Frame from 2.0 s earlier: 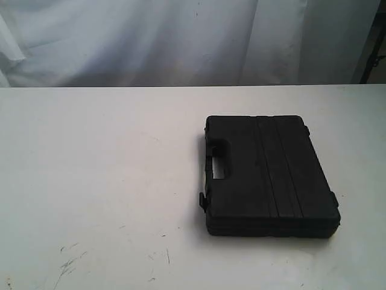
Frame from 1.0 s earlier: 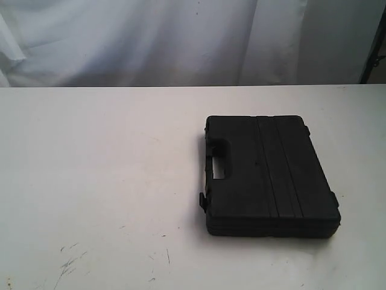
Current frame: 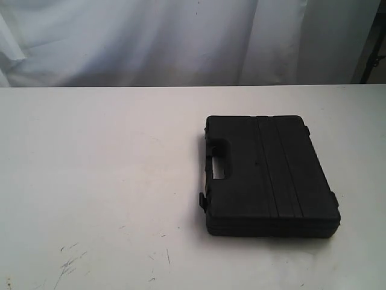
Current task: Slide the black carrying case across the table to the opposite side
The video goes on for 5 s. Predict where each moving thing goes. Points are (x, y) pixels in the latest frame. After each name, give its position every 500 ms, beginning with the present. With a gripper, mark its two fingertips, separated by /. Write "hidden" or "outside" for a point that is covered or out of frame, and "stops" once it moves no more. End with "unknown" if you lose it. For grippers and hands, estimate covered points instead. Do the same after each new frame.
black carrying case: (268, 174) (268, 174) (268, 174) (268, 174) (268, 174) (268, 174) (268, 174) (268, 174) (252, 175) (226, 180) (206, 182)
robot's right gripper: outside (370, 124)/(370, 124) (303, 117)/(303, 117) (240, 139)/(240, 139) (214, 143)/(214, 143) (211, 156)/(212, 156) (201, 157)/(218, 158) (205, 168)/(214, 168) (188, 170)/(196, 171) (163, 173)/(172, 175) (145, 174)/(154, 176)

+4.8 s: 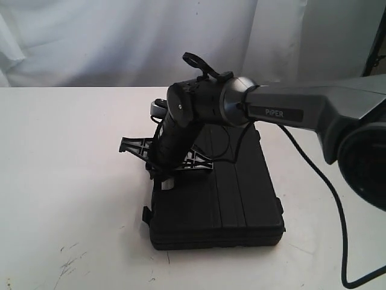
black carrying case: (213, 183) (194, 180) (186, 178) (181, 177) stops
robot's right gripper: (152, 176)/(160, 178) (135, 173)/(143, 175) (126, 170)/(135, 172) (124, 167)/(132, 170) (119, 165)/(135, 170) (126, 154)/(144, 159) (167, 113)/(167, 113) (185, 121)/(185, 121) (196, 110)/(196, 110) (252, 108)/(252, 108) (378, 121)/(378, 121)

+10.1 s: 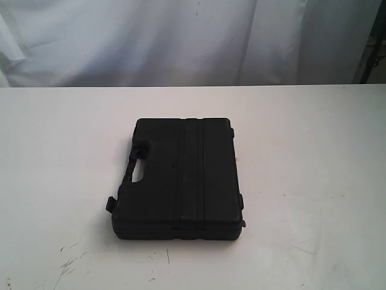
black carrying case: (180, 177) (180, 177) (180, 177) (180, 177) (180, 177) (180, 177) (180, 177) (180, 177) (178, 178) (168, 181) (136, 182)
robot's left gripper: outside outside outside (55, 114)/(55, 114) (92, 137)/(92, 137) (114, 157)/(128, 158) (125, 157)/(144, 156) (122, 170)/(141, 170) (123, 175)/(142, 175) (125, 174)/(133, 175) (98, 178)/(106, 179)

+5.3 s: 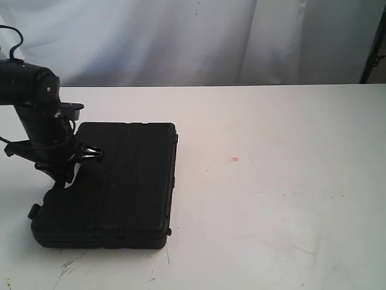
black carrying case: (112, 182) (85, 181) (69, 179) stops
robot's left gripper: (65, 178)/(73, 179) (33, 175)/(41, 176) (21, 172)/(30, 173) (22, 171)/(30, 173) (13, 166)/(37, 170) (4, 97)/(4, 97) outside outside outside outside outside

